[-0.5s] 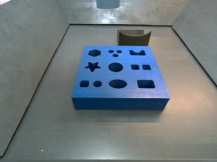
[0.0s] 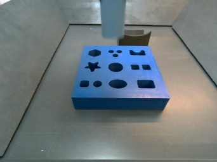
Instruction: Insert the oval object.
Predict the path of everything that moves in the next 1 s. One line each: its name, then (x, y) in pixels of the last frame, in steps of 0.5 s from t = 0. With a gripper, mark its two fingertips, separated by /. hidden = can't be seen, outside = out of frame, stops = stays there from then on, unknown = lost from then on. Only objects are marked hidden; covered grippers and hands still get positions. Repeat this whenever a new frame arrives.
light blue oval peg: (113, 18) (120, 42) (121, 60)
robot gripper: (100, 2)/(127, 1) (108, 41)/(134, 41) (110, 60)/(134, 60)

